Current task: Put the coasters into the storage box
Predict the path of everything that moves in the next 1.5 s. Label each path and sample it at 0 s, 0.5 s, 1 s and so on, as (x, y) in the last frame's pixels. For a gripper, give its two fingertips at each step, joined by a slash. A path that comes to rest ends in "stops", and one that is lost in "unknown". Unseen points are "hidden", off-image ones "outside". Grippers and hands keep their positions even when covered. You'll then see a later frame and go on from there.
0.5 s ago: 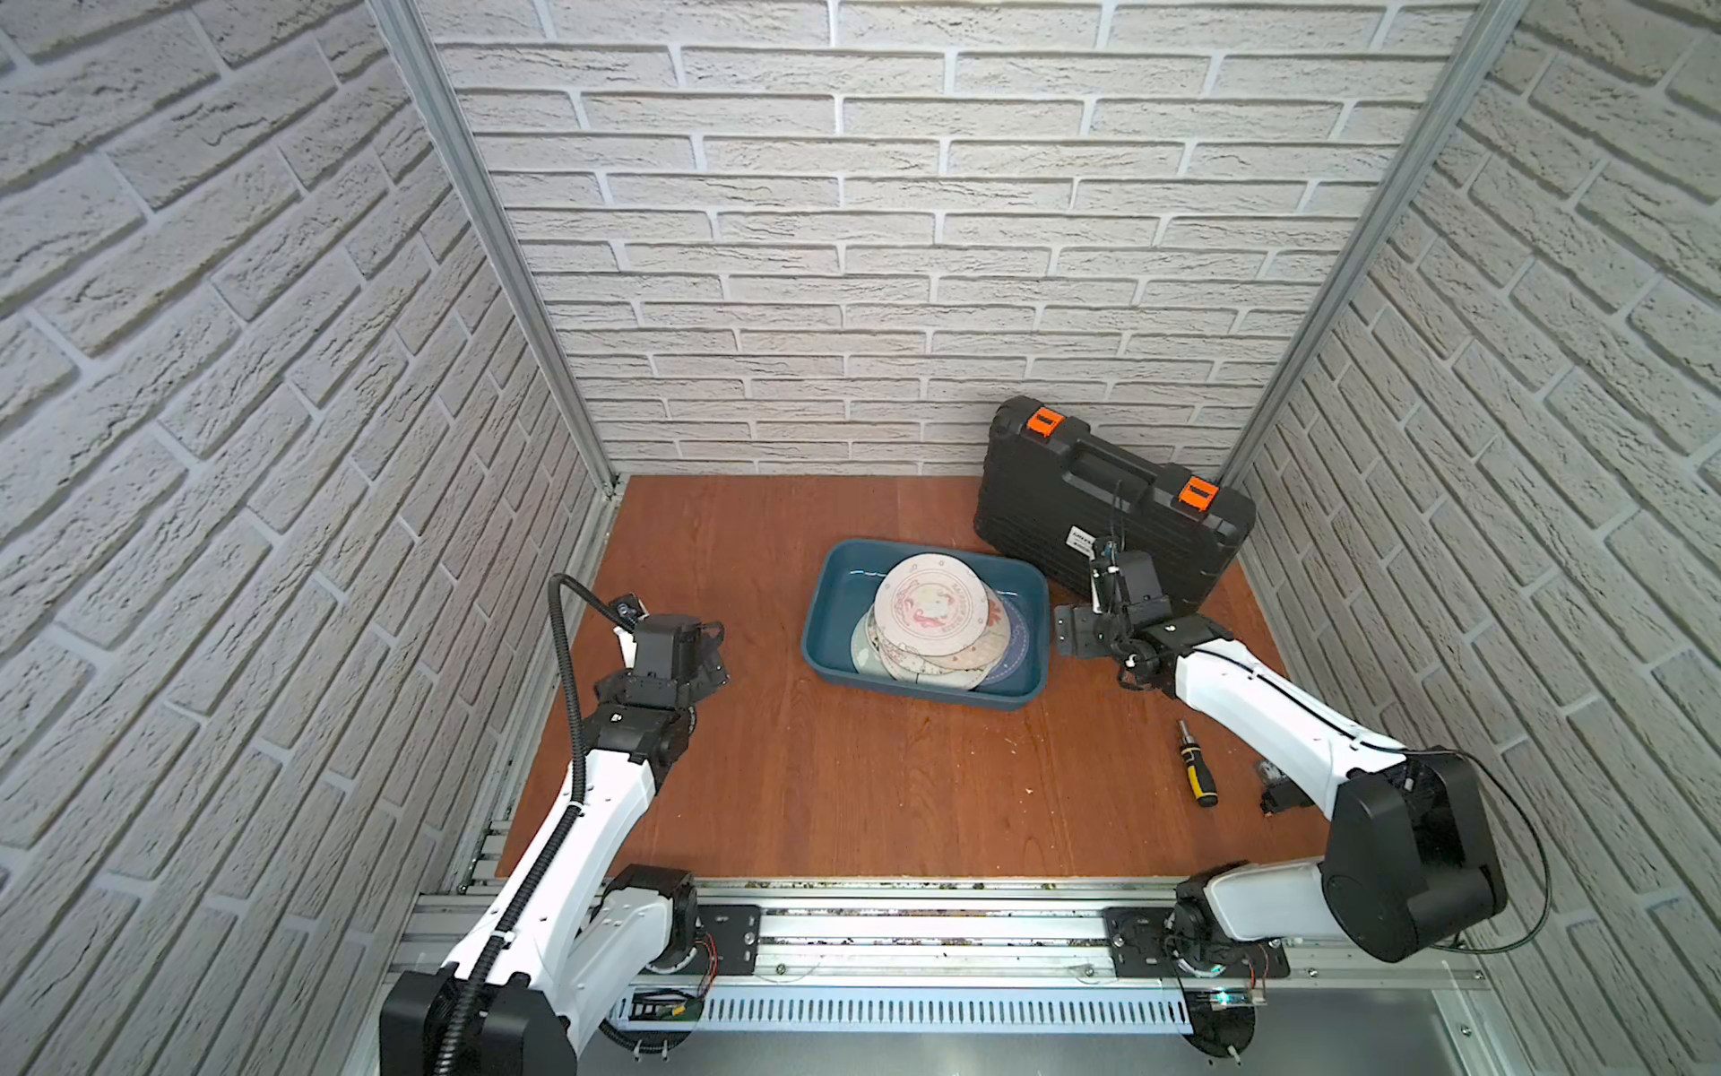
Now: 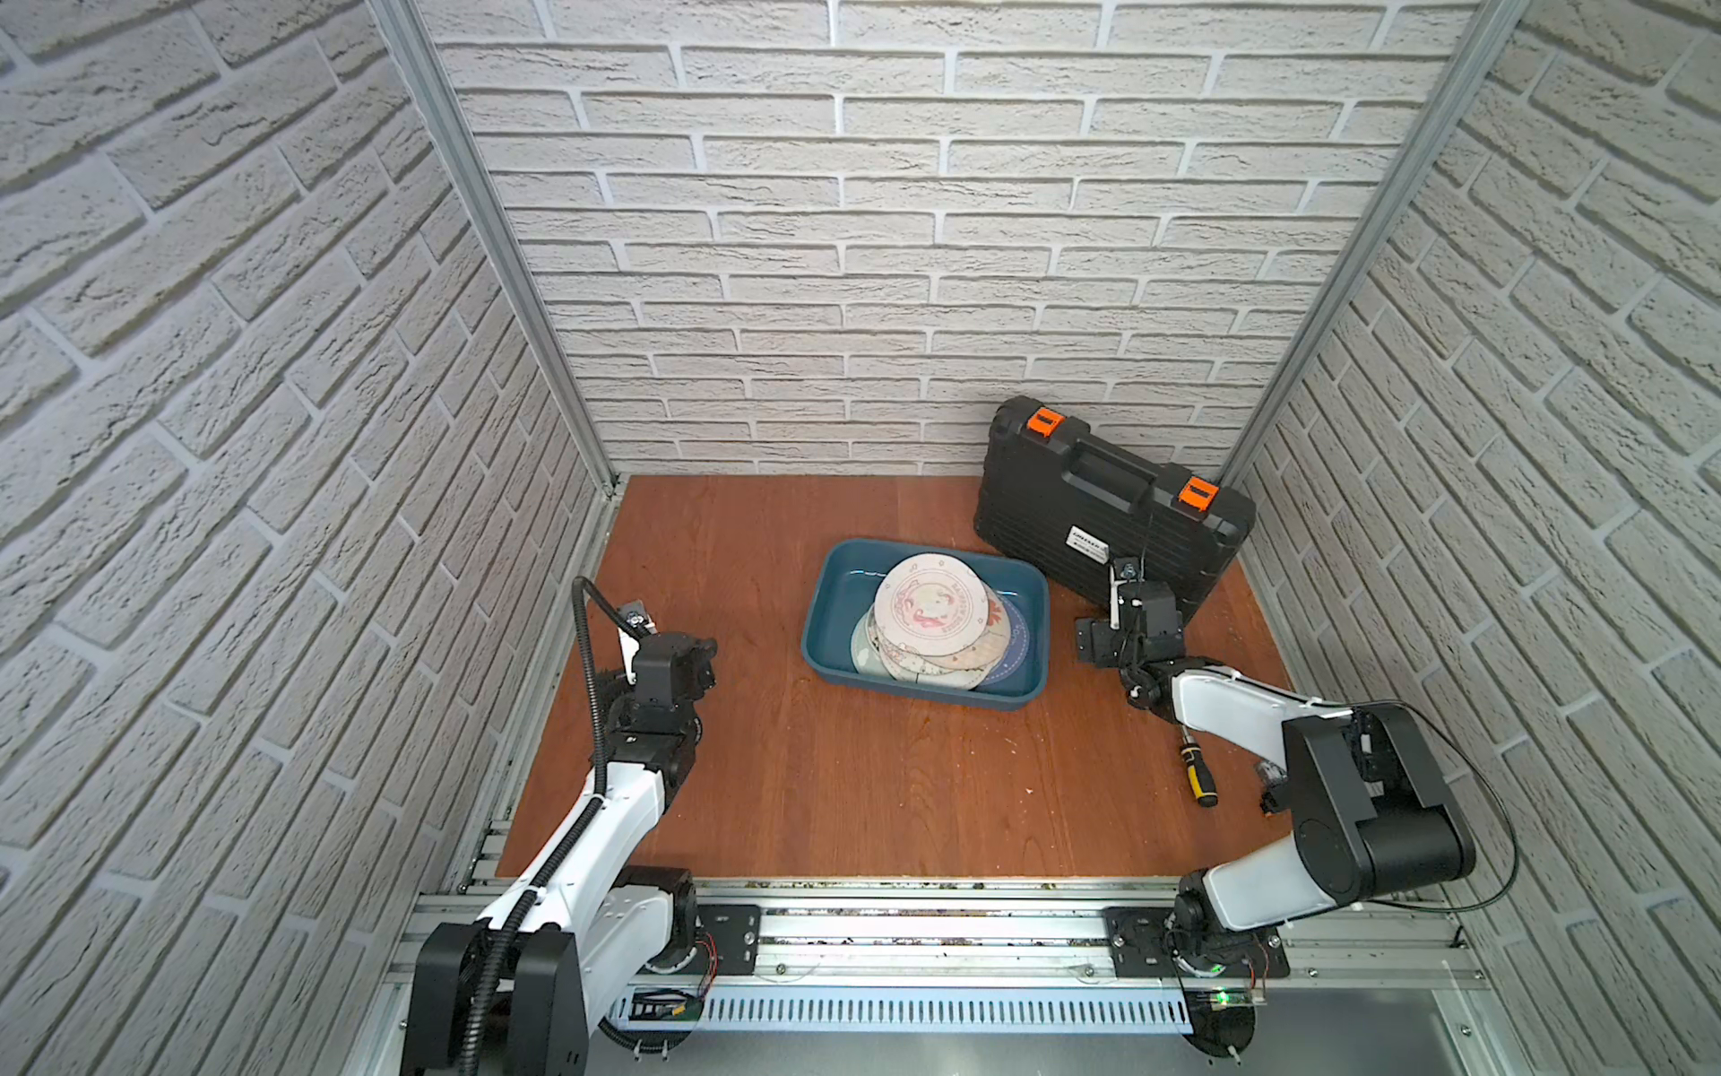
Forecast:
left gripper: (608, 678)/(707, 654) (608, 683)/(702, 659) (618, 662)/(709, 643) (627, 646)/(715, 629)
right gripper: (1084, 629)/(1170, 616) (1089, 651)/(1183, 648) stops

